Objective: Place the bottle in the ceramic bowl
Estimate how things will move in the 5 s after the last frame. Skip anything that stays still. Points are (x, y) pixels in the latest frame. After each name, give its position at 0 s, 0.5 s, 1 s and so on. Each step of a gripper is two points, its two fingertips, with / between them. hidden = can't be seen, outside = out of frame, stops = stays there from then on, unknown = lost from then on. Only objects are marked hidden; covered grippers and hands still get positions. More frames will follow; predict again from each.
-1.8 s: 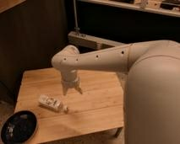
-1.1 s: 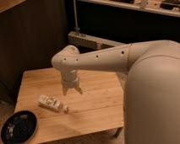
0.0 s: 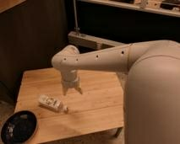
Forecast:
robot's right gripper: (64, 94)/(81, 92) (64, 94)/(81, 92) (64, 94)/(81, 92) (64, 94)/(81, 92) (64, 94)/(81, 92) (64, 94)/(81, 92) (64, 94)/(81, 92) (64, 94)/(81, 92) (64, 94)/(81, 92) (65, 96)/(80, 89) (67, 98)/(79, 86)

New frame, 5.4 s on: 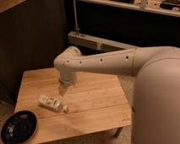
plastic bottle with white label: (52, 104) (52, 104) (52, 104) (52, 104) (52, 104) (52, 104) (52, 104) (52, 105) (52, 105) (50, 98) (41, 96)
robot's right gripper: (61, 95)/(72, 84) (55, 94)/(65, 82) (48, 96)/(58, 83) (44, 101)/(54, 89) (44, 104)/(53, 92) (43, 107)/(52, 94) (42, 110)/(51, 97) (43, 110)/(50, 100) (46, 106)/(49, 102) (46, 99)/(49, 96) (38, 92)/(41, 89)

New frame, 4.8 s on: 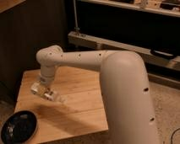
plastic bottle with white label: (47, 93) (33, 99) (21, 106) (15, 112) (13, 120) (13, 122) stops
robot's right gripper: (43, 93)/(46, 90) (29, 96)/(32, 93) (16, 107)/(17, 104) (7, 115)/(8, 111) (5, 124)/(6, 120) (6, 126)/(6, 122) (6, 126)/(6, 122) (6, 126)/(6, 122) (6, 128)/(6, 120) (6, 132)/(7, 115) (6, 132)/(7, 115)

